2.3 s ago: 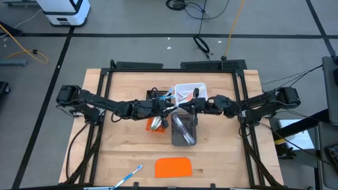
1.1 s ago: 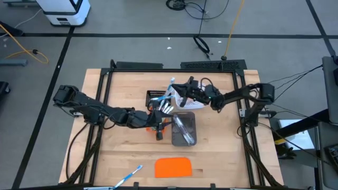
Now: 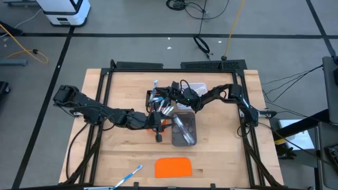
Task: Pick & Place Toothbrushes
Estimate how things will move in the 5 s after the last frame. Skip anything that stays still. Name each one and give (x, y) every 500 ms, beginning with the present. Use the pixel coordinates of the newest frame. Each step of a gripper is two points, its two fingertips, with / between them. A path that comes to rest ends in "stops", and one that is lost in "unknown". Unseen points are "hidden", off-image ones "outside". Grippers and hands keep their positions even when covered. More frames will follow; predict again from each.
robot's left gripper: (175, 119)/(175, 124) (175, 119)/(175, 124) (175, 119)/(175, 124) (174, 118)/(175, 123) (167, 107)/(169, 111) (159, 98)/(162, 102) (149, 125)/(150, 128) (135, 154)/(137, 158) (130, 169)/(132, 172) (129, 173)/(131, 177) (130, 173)/(131, 176)
robot's right gripper: (156, 88)/(156, 88) (155, 91)/(155, 90) (154, 93)/(155, 89) (154, 95)/(155, 92) (159, 95)/(161, 91) (171, 100)/(171, 96) (172, 112)/(172, 108) stops

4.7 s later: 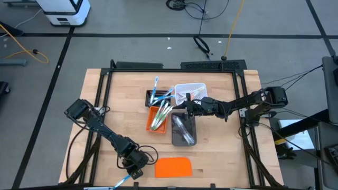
blue and white toothbrush: (128, 177) (127, 176) (132, 166) (136, 156) (156, 131) (169, 119) (172, 115) (172, 113) (171, 107) (167, 96) (166, 94)
robot's left gripper: (129, 173)/(131, 177) (130, 173)/(131, 175) (130, 174)/(130, 174) (138, 155)/(138, 155) (157, 132)/(157, 132) (168, 119)/(168, 119) (172, 114)/(172, 114) (172, 113)/(172, 113) (168, 109)/(169, 113) stops
robot's right gripper: (172, 113)/(172, 108) (172, 113)/(172, 108) (172, 113)/(172, 109) (172, 113)/(172, 108) (172, 116)/(171, 111) (172, 120)/(171, 116) (172, 119)/(171, 115) (171, 115)/(171, 115) (171, 110)/(171, 109) (169, 98)/(169, 97) (166, 93)/(166, 92)

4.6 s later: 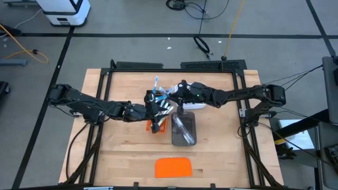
robot's left gripper: (168, 110)/(169, 114) (165, 106)/(167, 110) (159, 96)/(161, 100) (156, 92)/(158, 96) (164, 99)/(163, 101) (168, 93)/(166, 95) (166, 94)/(166, 94) (161, 91)/(161, 91) (153, 95)/(153, 95) (151, 97)/(151, 97) (158, 97)/(158, 97)
robot's right gripper: (167, 97)/(167, 96) (166, 94)/(166, 93) (169, 101)/(169, 100) (169, 104)/(170, 104) (170, 102)/(170, 101) (170, 104)/(170, 103) (170, 104)/(170, 103) (172, 104)/(173, 100) (173, 101)/(174, 96) stops

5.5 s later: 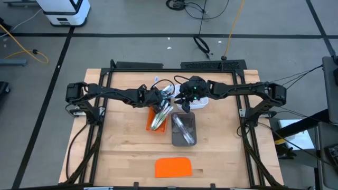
robot's left gripper: (156, 97)/(156, 97) (156, 96)/(157, 98) (156, 96)/(158, 98) (157, 96)/(159, 99) (150, 102)/(152, 106) (142, 103)/(143, 107) (138, 107)/(139, 110) stops
robot's right gripper: (174, 102)/(175, 98) (174, 103)/(175, 99) (174, 103)/(175, 99) (176, 111)/(176, 107) (195, 114)/(195, 111) (207, 112)/(207, 112) (207, 111)/(207, 111) (207, 112)/(207, 112) (207, 112)/(207, 112) (213, 106)/(213, 106) (215, 103)/(215, 103)

